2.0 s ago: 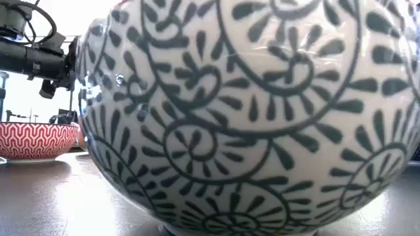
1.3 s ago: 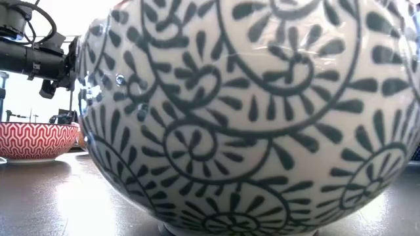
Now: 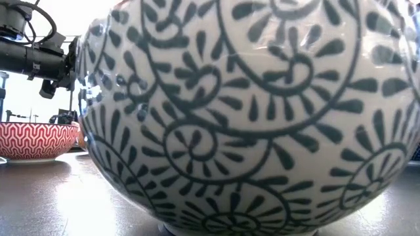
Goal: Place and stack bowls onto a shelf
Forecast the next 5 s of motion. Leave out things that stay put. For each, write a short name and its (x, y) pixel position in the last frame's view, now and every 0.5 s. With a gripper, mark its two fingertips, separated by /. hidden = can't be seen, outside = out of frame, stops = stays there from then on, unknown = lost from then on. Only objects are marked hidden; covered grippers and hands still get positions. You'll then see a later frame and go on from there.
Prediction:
left gripper: (141, 82)/(135, 84) (141, 82)/(135, 84) (141, 82)/(135, 84) (141, 82)/(135, 84) (141, 82)/(135, 84) (141, 82)/(135, 84) (141, 82)/(135, 84) (141, 81)/(135, 83) (141, 80)/(135, 82) (137, 79)/(131, 81) (122, 98)/(115, 99)

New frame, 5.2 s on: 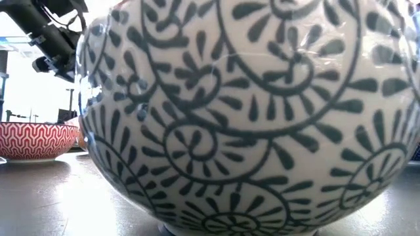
pale orange bowl: (102, 138) (102, 138) (102, 138) (102, 138) (102, 138) (102, 138) (100, 131) (96, 122) hidden hidden hidden
left gripper: (115, 108)/(108, 108) (97, 126)/(93, 123) (97, 131)/(93, 127) (99, 134)/(95, 130) (101, 135)/(98, 131) (102, 135)/(100, 132) (100, 128)/(97, 125) (97, 119)/(94, 117) outside outside outside

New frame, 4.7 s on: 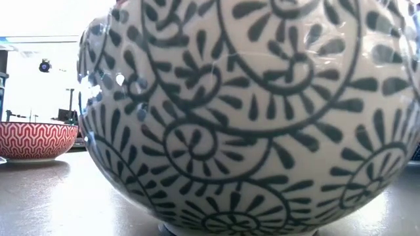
red and white patterned bowl: (31, 142) (31, 142) (31, 142) (31, 142) (31, 142) (31, 142) (31, 142) (31, 142) (33, 139) (43, 129) (49, 123)
left gripper: outside outside outside outside outside outside (107, 100)/(113, 96) (70, 119)/(75, 116) (41, 134)/(45, 131) (47, 129)/(50, 125) (51, 126)/(52, 122)

